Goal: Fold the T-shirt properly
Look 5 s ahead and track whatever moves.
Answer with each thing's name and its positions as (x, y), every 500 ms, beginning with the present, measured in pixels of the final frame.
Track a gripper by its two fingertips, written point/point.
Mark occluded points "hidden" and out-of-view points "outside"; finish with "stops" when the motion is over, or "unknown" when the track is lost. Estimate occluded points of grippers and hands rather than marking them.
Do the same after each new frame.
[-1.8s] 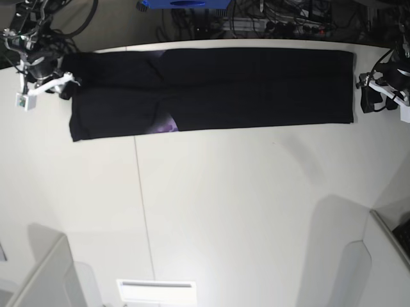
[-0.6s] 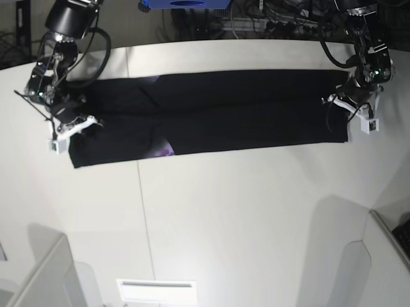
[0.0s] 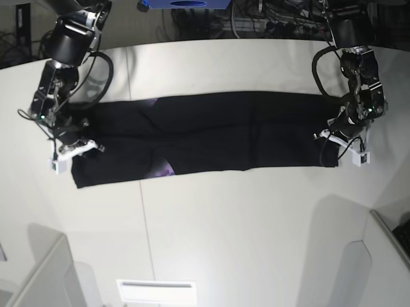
black T-shirt with sun print: (204, 136) (204, 135) (204, 135) (204, 135) (204, 134) (221, 132) (224, 130) (222, 131) (205, 132) (200, 133) (194, 134)
robot's left gripper: (329, 146)/(329, 146) (355, 147)/(355, 147) (372, 128)/(350, 132) (351, 128)/(327, 136) (331, 132)/(328, 133) (353, 126)/(351, 127) (346, 126)/(343, 127) (338, 128)/(335, 128) (299, 129)/(297, 129) (276, 130)/(273, 130) (248, 137)/(245, 136)
robot's right gripper: (91, 156)/(91, 156) (79, 164)/(79, 164) (83, 150)/(83, 150) (93, 147)/(93, 147) (94, 143)/(94, 143) (94, 141)/(94, 141) stops

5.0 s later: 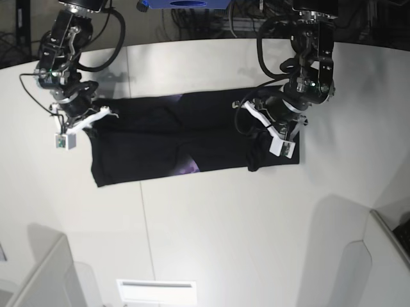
robot's left gripper: (248, 137)/(245, 136) (234, 143)/(231, 142) (229, 141)/(226, 140) (221, 141)/(218, 141) (221, 141)/(218, 141) (229, 147)/(204, 142) (242, 144)/(242, 144) (303, 126)/(303, 126) (339, 112)/(339, 112) (340, 113)/(340, 113) (327, 108)/(327, 108)
robot's right gripper: (97, 141)/(96, 141) (97, 140)/(97, 140) (97, 141)/(96, 141) (97, 141)/(96, 141) (97, 141)/(96, 141) (97, 141)/(96, 141) (96, 145)/(95, 145) (96, 154)/(96, 154) (99, 168)/(99, 168) (85, 162)/(77, 151) (94, 160)/(82, 149)

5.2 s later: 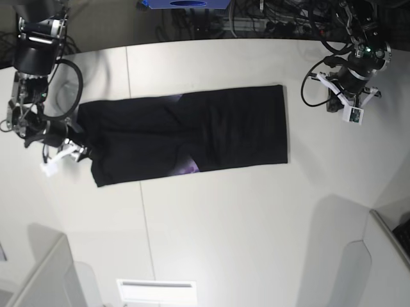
black T-shirt with sun print: (188, 134) (188, 134) (187, 134) (187, 134) (187, 134) (187, 133) (197, 133) (207, 133) (218, 132) (224, 132) (230, 132)
robot's left gripper: (329, 112)/(328, 112) (326, 115)/(326, 115) (308, 127)/(307, 127) (308, 123)/(308, 123) (281, 131)/(281, 131) (277, 132)/(277, 132) (278, 132)/(278, 131) (280, 131)/(280, 131) stops
robot's right gripper: (98, 159)/(86, 149) (112, 156)/(99, 148) (119, 154)/(106, 147) (112, 149)/(110, 148) (112, 152)/(110, 152) (114, 160)/(112, 160) (143, 163)/(141, 162) (154, 165)/(152, 164) (189, 158)/(187, 158) (199, 162)/(197, 162) (216, 162)/(214, 161)

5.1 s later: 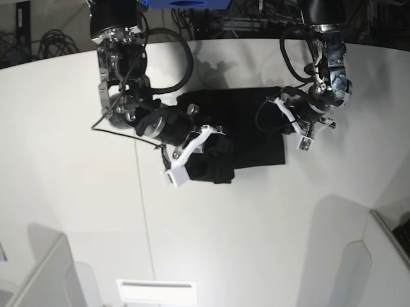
black T-shirt with sun print: (231, 132) (235, 131) (238, 129) (239, 129) (240, 129) stops
robot's left gripper: (282, 130)/(282, 130) (283, 129)/(283, 129) (286, 124)/(286, 124) (302, 122)/(302, 122) (318, 101)/(318, 101) (321, 98)/(321, 98) (336, 93)/(336, 93) stops
robot's right gripper: (224, 158)/(222, 158) (227, 153)/(225, 153) (247, 152)/(245, 152) (256, 146)/(254, 146) (255, 150)/(253, 150) (258, 147)/(256, 147) (260, 145)/(251, 144) (269, 146)/(249, 144) (287, 143)/(267, 145) (298, 162)/(277, 167) (272, 163)/(264, 166)

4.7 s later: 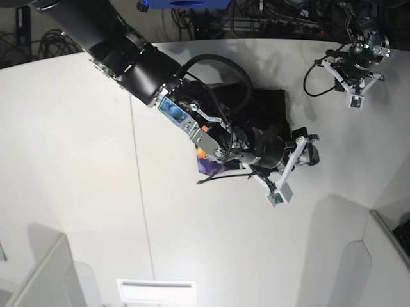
black T-shirt with sun print: (242, 128) (242, 129) (242, 127) (246, 125) (246, 125) (246, 125) (246, 125) (246, 125) (246, 124) (247, 119) (238, 113)
robot's left gripper: (336, 91)/(336, 91) (344, 90)/(344, 90) (343, 91)/(343, 91) (343, 91)/(343, 91) (347, 110)/(347, 110) (346, 128)/(319, 127) (311, 130)/(288, 132) (287, 135)/(265, 139) (278, 133)/(269, 137) (274, 127)/(270, 128) (258, 128)/(254, 126)
robot's right gripper: (314, 166)/(292, 171) (252, 149)/(252, 149) (275, 130)/(275, 130) (296, 124)/(296, 124) (235, 170)/(234, 170) (173, 167)/(172, 167) (171, 162)/(171, 162) (171, 162)/(171, 162) (171, 162)/(171, 162) (150, 158)/(150, 158) (124, 146)/(124, 146)

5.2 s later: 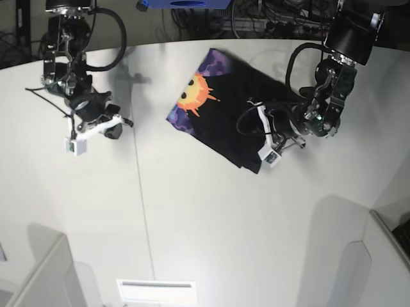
black T-shirt with sun print: (234, 110) (223, 106) (225, 100) (227, 100) (219, 102) (208, 104) (209, 107) (212, 114) (216, 122) (217, 127) (217, 127)
robot's left gripper: (252, 129)/(248, 126) (233, 132)/(230, 127) (225, 126)/(225, 120) (224, 124)/(224, 119) (212, 123)/(213, 118) (202, 125)/(202, 120) (202, 126)/(202, 121) (202, 146)/(204, 122) (210, 174)/(210, 146) (185, 178)/(185, 149) (206, 208)/(206, 208)
robot's right gripper: (115, 141)/(115, 141) (102, 120)/(102, 120) (94, 104)/(94, 103) (101, 103)/(101, 103) (101, 105)/(101, 105) (100, 104)/(100, 103) (100, 104)/(100, 104) (100, 104)/(100, 103) (101, 104)/(101, 104) (100, 104)/(100, 103) (103, 106)/(103, 106)

